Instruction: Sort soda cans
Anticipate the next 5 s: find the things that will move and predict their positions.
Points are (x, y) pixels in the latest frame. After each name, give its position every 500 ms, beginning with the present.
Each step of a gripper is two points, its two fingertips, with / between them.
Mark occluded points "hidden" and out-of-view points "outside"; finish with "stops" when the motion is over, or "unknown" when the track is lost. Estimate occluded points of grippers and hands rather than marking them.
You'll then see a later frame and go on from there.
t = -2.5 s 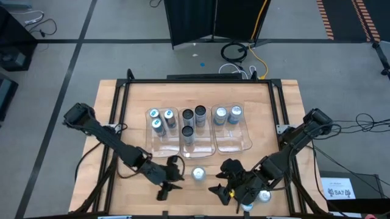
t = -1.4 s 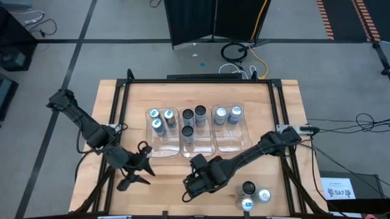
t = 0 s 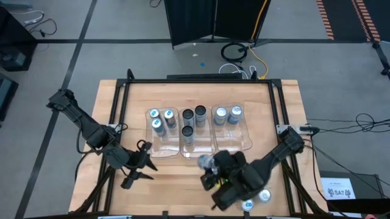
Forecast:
blue soda can with silver top: (208, 162) hidden hidden hidden hidden hidden hidden hidden (221, 132) stops
robot's left gripper: (157, 171)/(154, 180) (172, 144)/(171, 152) (176, 125)/(176, 132) (177, 115)/(177, 122) (167, 116)/(167, 123) (160, 114)/(160, 121) (158, 115)/(158, 122) (158, 113)/(158, 120) (150, 110)/(151, 117) (145, 110)/(146, 117) (144, 111)/(145, 117)
robot's right gripper: (205, 166)/(216, 158) (204, 134)/(214, 125) (229, 123)/(238, 116) (223, 129)/(232, 122) (216, 132)/(225, 124) (216, 131)/(225, 124) (216, 131)/(226, 124) (215, 131)/(226, 124) (216, 132)/(228, 125) (223, 126)/(235, 121) (241, 144)/(255, 142)

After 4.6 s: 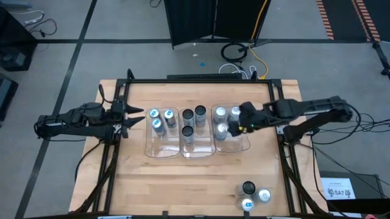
tall silver can with black top: (246, 189) (246, 189) (246, 189) (246, 189) hidden hidden hidden hidden (214, 140) (212, 122) (203, 125)
robot's right gripper: (227, 129)/(240, 125) (243, 148)/(258, 147) (249, 168)/(266, 170) (242, 182)/(260, 178) (240, 185)/(256, 181) (241, 189)/(255, 185) (245, 193)/(257, 190) (236, 177)/(246, 174) (210, 142)/(217, 138) (217, 120)/(226, 115) (208, 128)/(218, 123)

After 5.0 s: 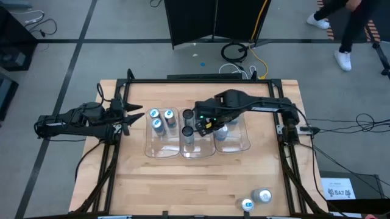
robot's right gripper: (208, 128)/(218, 123) (204, 129)/(214, 124) (201, 134)/(211, 129) (200, 134)/(209, 129) (199, 133)/(212, 127) (206, 136)/(221, 129) (226, 178)/(242, 177) (236, 196)/(253, 195) (256, 205)/(273, 202) (260, 196)/(276, 192) (259, 195)/(274, 191)

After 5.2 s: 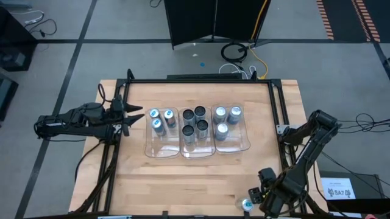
blue soda can with silver top: hidden hidden hidden hidden (246, 140) hidden (235, 125) stops
robot's right gripper: (259, 196)/(274, 192) (258, 200)/(273, 196) (259, 198)/(271, 195) (259, 168)/(272, 166) (244, 136)/(256, 133) (240, 128)/(251, 124) (234, 127)/(245, 123) (233, 129)/(244, 124) (233, 126)/(245, 121) (243, 130)/(255, 125) (254, 148)/(262, 143)

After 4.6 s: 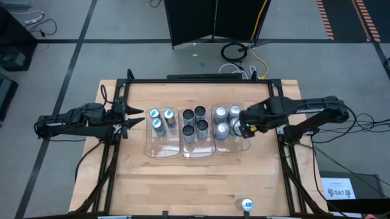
slim silver can with blue tab: (245, 204) (245, 204) (245, 204) (245, 204) (245, 204) (245, 204) (245, 204) (243, 202) (240, 199) (237, 196) (231, 190)
robot's right gripper: (249, 133)/(262, 128) (254, 154)/(260, 149) (255, 168)/(260, 163) (265, 178)/(271, 171) (272, 190)/(280, 178) (277, 199)/(284, 185) (263, 209)/(267, 194) (249, 210)/(251, 193) (235, 211)/(237, 194) (229, 205)/(232, 191) (227, 200)/(229, 190)

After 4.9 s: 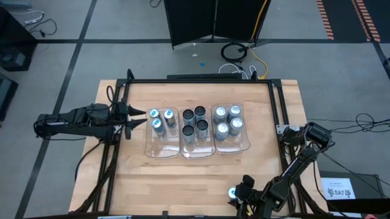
slim silver can with blue tab: (234, 193) (219, 176) (203, 167) (179, 174) (172, 177) (171, 178) (172, 178) (172, 178) (173, 178) (175, 178) (177, 177)
robot's right gripper: (228, 202)/(230, 192) (215, 184)/(218, 174) (198, 172)/(199, 161) (170, 178)/(171, 167) (164, 182)/(165, 171) (168, 183)/(168, 172) (167, 183)/(168, 172) (167, 183)/(168, 173) (166, 185)/(168, 171) (173, 182)/(175, 166) (210, 182)/(208, 167)

